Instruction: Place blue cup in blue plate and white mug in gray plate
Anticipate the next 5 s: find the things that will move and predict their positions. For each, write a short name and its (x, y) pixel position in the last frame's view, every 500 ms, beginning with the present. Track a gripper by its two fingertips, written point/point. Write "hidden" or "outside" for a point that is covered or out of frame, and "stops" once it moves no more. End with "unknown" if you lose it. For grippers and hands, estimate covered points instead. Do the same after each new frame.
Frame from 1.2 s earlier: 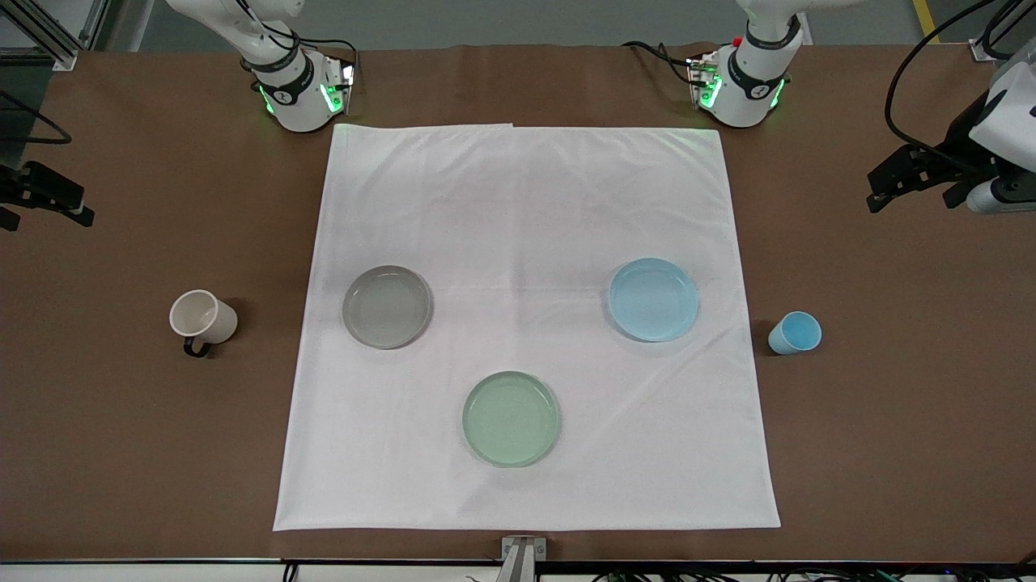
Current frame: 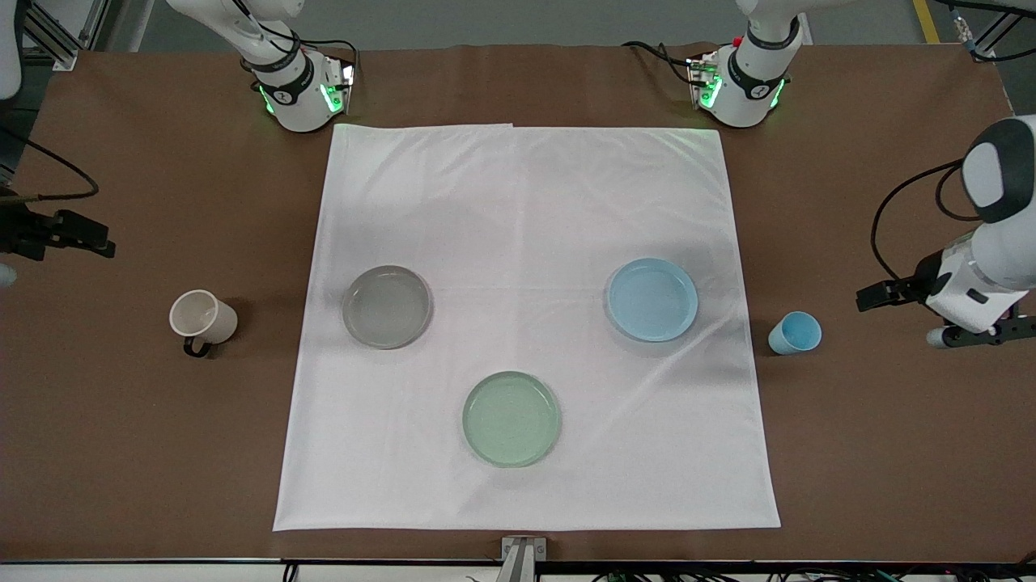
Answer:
blue cup: (795, 333) (795, 333) (795, 333) (772, 330) (730, 321) (663, 304) (646, 312) stops
white mug with black handle: (202, 318) (202, 318) (202, 318) (202, 318) (202, 318) (201, 318) (198, 314) (237, 302) (325, 295) (365, 300) (380, 302)
robot's left gripper: (863, 306)/(917, 298) (818, 319)/(856, 314) (803, 330)/(828, 327) (800, 336)/(801, 336) (741, 321)/(743, 321) (666, 301)/(667, 300) (652, 309)/(664, 306) (652, 326)/(686, 315) (739, 356)/(792, 341) (865, 316)/(929, 302) (899, 219)/(974, 208)
robot's right gripper: (47, 254)/(111, 251) (99, 332)/(151, 331) (151, 364)/(196, 363) (177, 353)/(214, 352) (186, 352)/(207, 352) (190, 352)/(202, 352) (191, 348)/(200, 348) (225, 338)/(235, 337) (336, 326)/(345, 325) (364, 336)/(373, 335) (377, 334)/(386, 334)

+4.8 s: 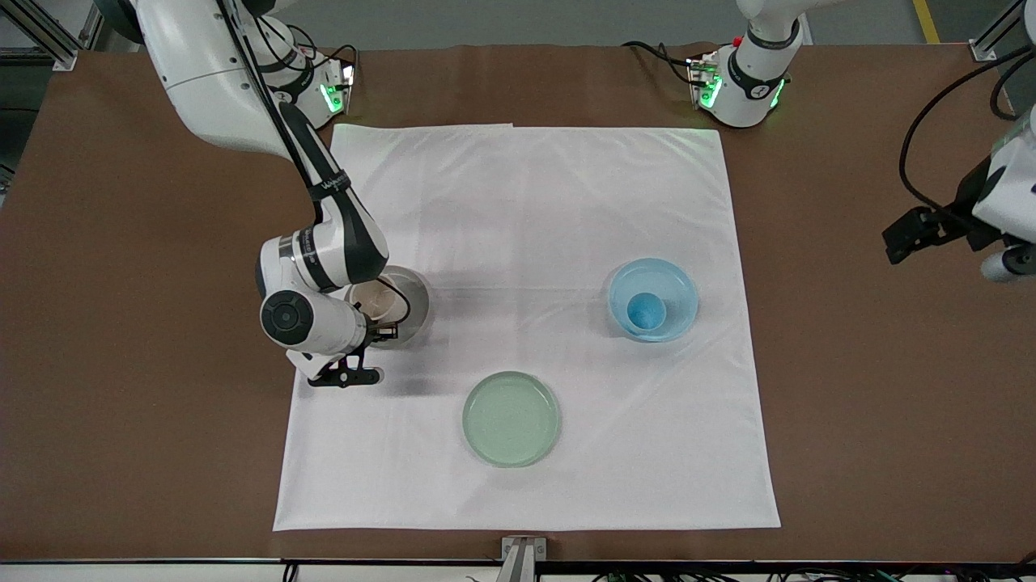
robot's left gripper: (893, 256)/(967, 244) (919, 200)/(987, 190) (888, 197)/(956, 190) (885, 207)/(952, 201) (882, 205)/(950, 199) (878, 204)/(944, 198) stops
robot's right gripper: (374, 335)/(383, 335) (375, 334)/(389, 333) (308, 297)/(355, 297) (173, 225)/(232, 231) (69, 219)/(128, 221) (42, 220)/(105, 220) outside/(70, 219) outside/(58, 220) outside/(70, 221) stops

